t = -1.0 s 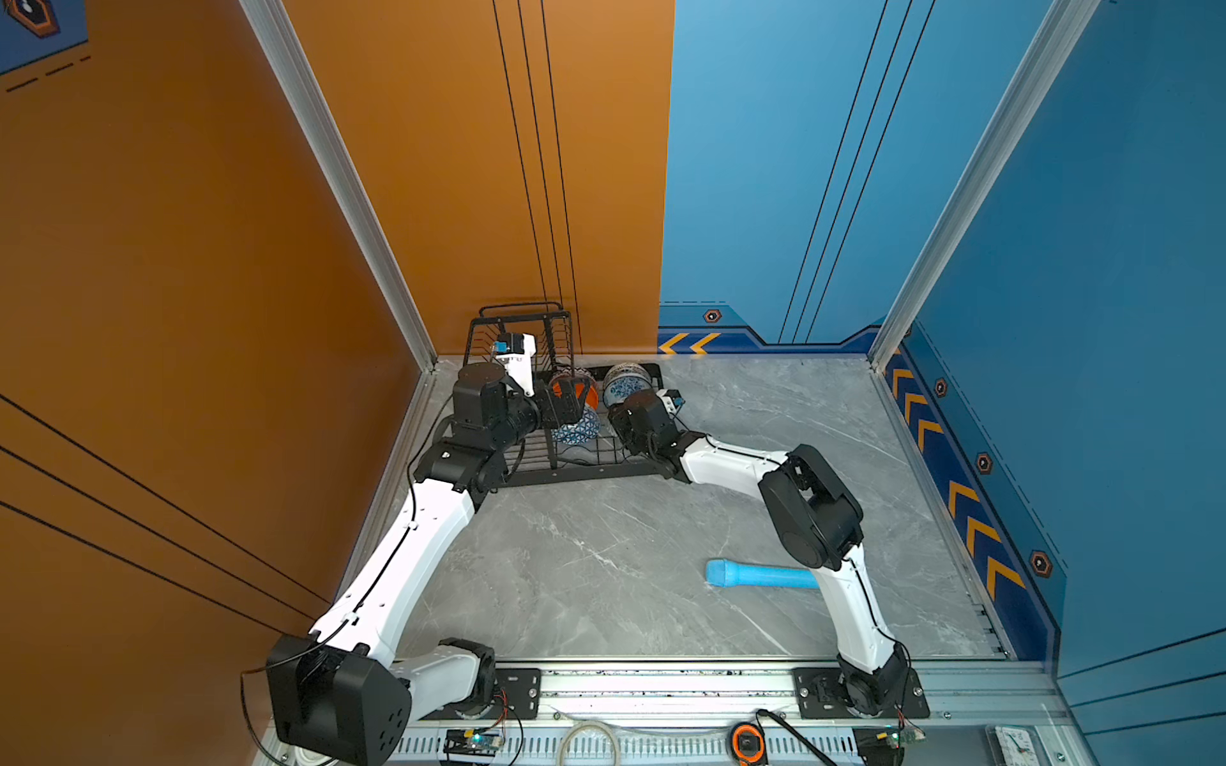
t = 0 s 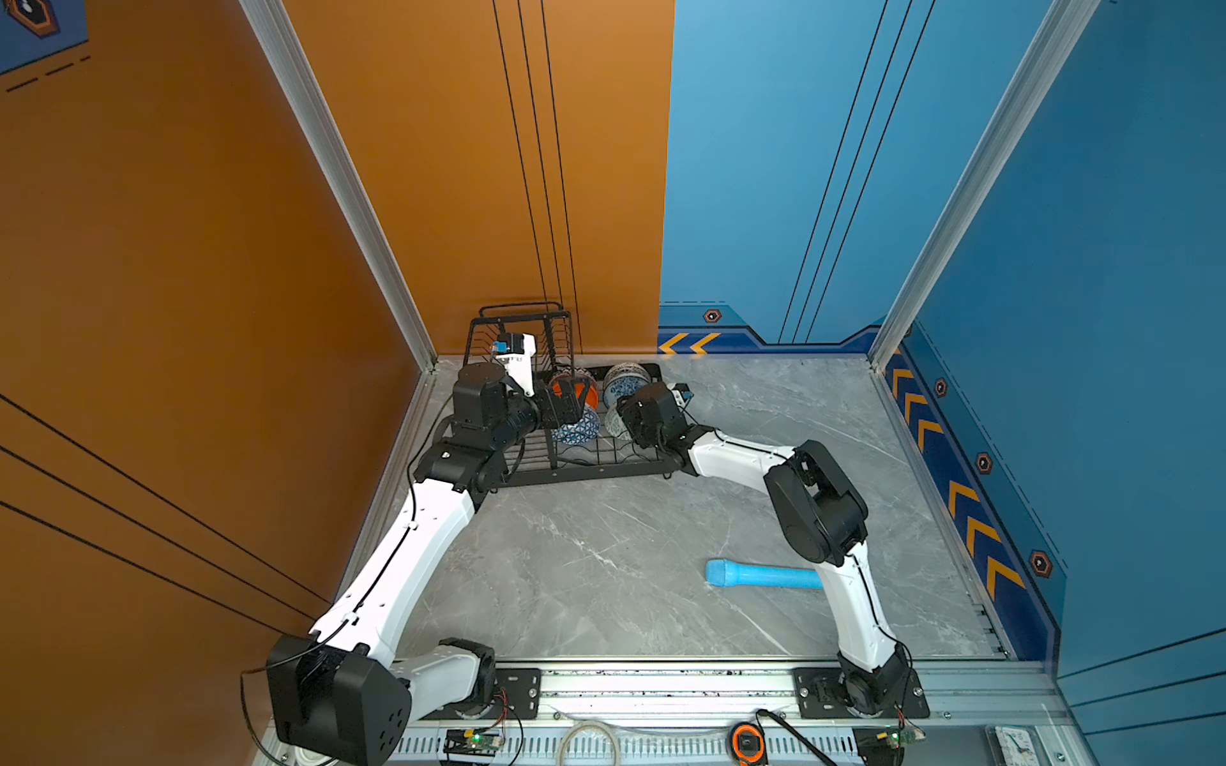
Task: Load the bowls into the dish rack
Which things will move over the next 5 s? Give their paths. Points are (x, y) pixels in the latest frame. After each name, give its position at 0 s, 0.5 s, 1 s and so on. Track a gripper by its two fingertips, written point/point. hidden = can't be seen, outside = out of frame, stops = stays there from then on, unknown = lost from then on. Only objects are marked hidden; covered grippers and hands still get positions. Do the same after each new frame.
black wire dish rack: (569, 402) (569, 402) (569, 402) (569, 402) (569, 402) (569, 402) (569, 402) (569, 402) (574, 402) (591, 399) (623, 396)
pale green patterned bowl: (623, 419) (623, 419) (624, 418) (625, 417) (628, 417) (630, 417) (630, 417) (630, 417) (633, 417) (650, 417) (682, 417)
blue and white bowl: (626, 385) (626, 385) (626, 385) (626, 385) (626, 385) (626, 385) (626, 385) (627, 385) (631, 385) (648, 385) (680, 383)
orange bowl: (575, 393) (575, 393) (575, 393) (575, 393) (575, 393) (575, 393) (575, 393) (575, 393) (579, 393) (596, 392) (626, 388)
dark blue patterned bowl: (577, 425) (577, 425) (577, 425) (577, 425) (577, 425) (577, 425) (577, 425) (577, 425) (579, 425) (596, 424) (626, 419)
robot's left gripper: (544, 385)/(588, 382) (544, 385)/(588, 382) (544, 385)/(588, 382) (544, 384)/(588, 382) (543, 385)/(587, 383) (541, 386)/(584, 382) (536, 388)/(577, 378) (536, 390)/(576, 380) (533, 390)/(573, 379) (526, 389)/(567, 378) (513, 386)/(555, 374)
robot's right gripper: (620, 399)/(629, 416) (622, 393)/(633, 412) (625, 390)/(638, 413) (623, 386)/(642, 419) (626, 371)/(648, 403) (651, 400)/(694, 412) (663, 430)/(690, 430) (669, 436)/(683, 437) (672, 435)/(674, 435) (691, 437)/(693, 437) (723, 439)/(725, 439)

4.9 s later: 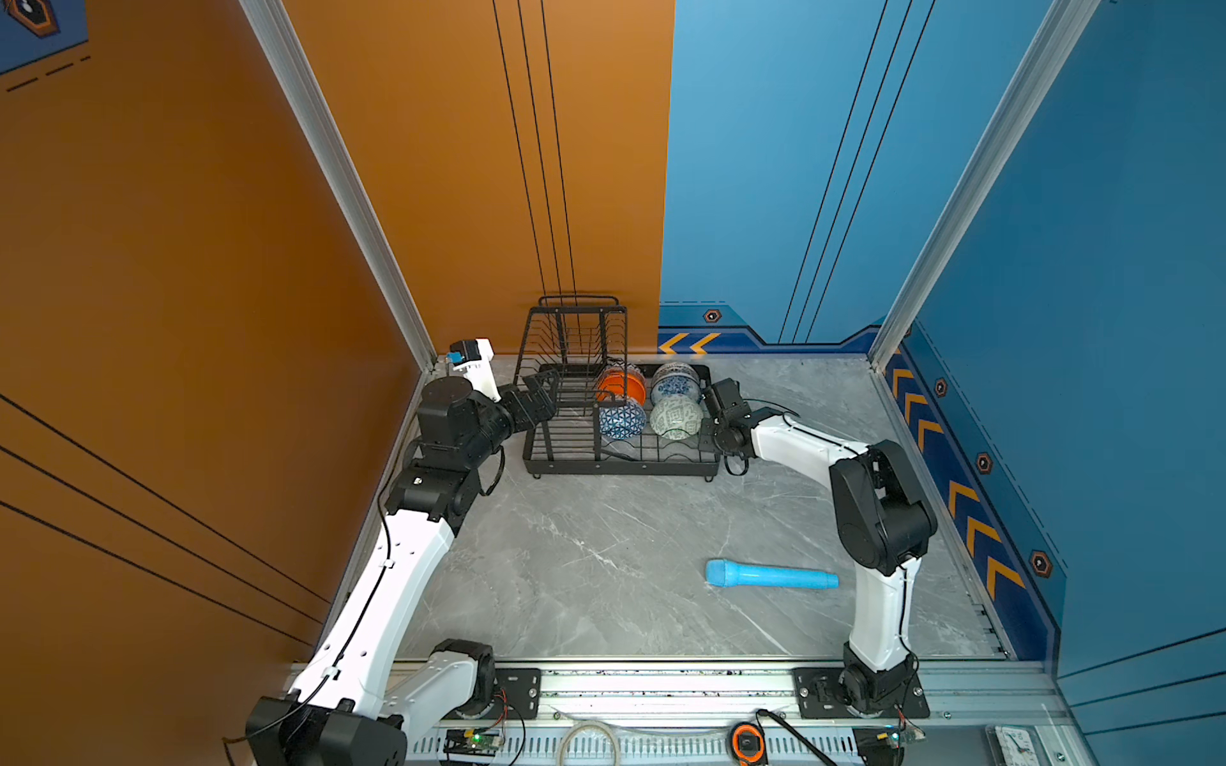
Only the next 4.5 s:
black wire dish rack: (617, 396) (646, 393) stops
pale green patterned bowl: (676, 417) (703, 414) stops
blue and white bowl: (674, 383) (701, 381) stops
orange bowl: (621, 389) (647, 385) stops
dark blue patterned bowl: (621, 419) (649, 416) stops
robot's left gripper: (515, 387)/(556, 374) (505, 386)/(547, 371) (491, 406)/(528, 383) (471, 418)/(507, 390) (451, 461)/(497, 439) (456, 465)/(504, 455) (470, 461)/(518, 456) (472, 473)/(519, 469) (478, 464)/(525, 461) (478, 464)/(525, 461)
robot's right gripper: (716, 439)/(718, 439) (741, 437)/(742, 437) (748, 435)/(750, 435) (752, 396)/(776, 402) (789, 402)/(836, 418) (816, 444)/(866, 460) (812, 460)/(862, 472) (805, 468)/(853, 477) (807, 459)/(856, 469) (806, 458)/(855, 468)

